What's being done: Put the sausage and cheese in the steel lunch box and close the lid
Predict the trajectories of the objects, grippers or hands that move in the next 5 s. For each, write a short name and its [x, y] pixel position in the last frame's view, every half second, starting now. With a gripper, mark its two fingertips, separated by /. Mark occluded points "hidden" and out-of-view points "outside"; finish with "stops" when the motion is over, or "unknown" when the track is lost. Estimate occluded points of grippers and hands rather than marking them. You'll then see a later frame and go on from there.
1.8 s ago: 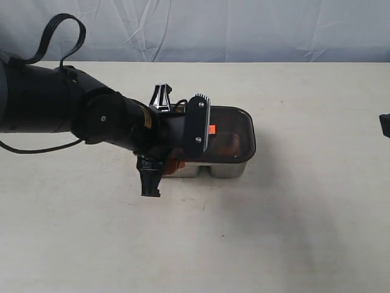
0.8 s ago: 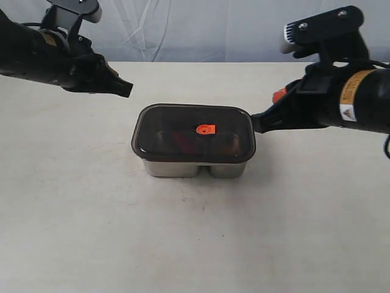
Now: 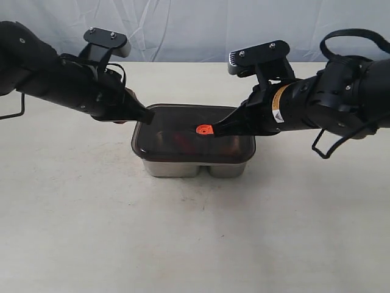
robot's left gripper: [146, 114]/[146, 115] [150, 137]/[150, 137] [156, 133]/[156, 133] [121, 109]/[121, 109] [124, 131]/[125, 131] [133, 141]/[133, 141] [136, 148]/[136, 148] [139, 135]/[139, 135] [149, 125]/[150, 125] [158, 139]/[159, 139] [160, 140]/[160, 140]
robot's right gripper: [243, 118]/[243, 118] [239, 136]/[239, 136] [238, 135]/[238, 135] [240, 133]/[240, 133] [241, 130]/[241, 130] [249, 119]/[249, 119] [254, 112]/[254, 112] [254, 112]/[254, 112] [244, 120]/[244, 120] [242, 128]/[242, 128] [237, 133]/[237, 133]

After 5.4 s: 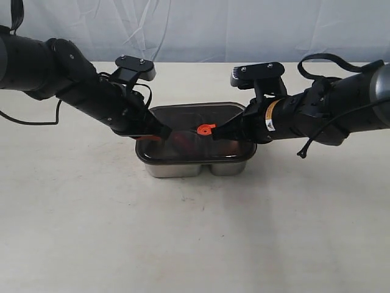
robot's left gripper: [160, 140]/[160, 140] [161, 141]/[161, 141] [158, 125]/[158, 125] [76, 1]/[77, 1] [56, 62]/[56, 62] [56, 62]/[56, 62] [56, 62]/[56, 62] [56, 62]/[56, 62] [56, 62]/[56, 62] [4, 103]/[4, 103] outside
robot's right gripper: [237, 132]/[237, 132] [231, 126]/[231, 126] [240, 120]/[240, 120] [315, 97]/[315, 97] outside outside outside outside stops

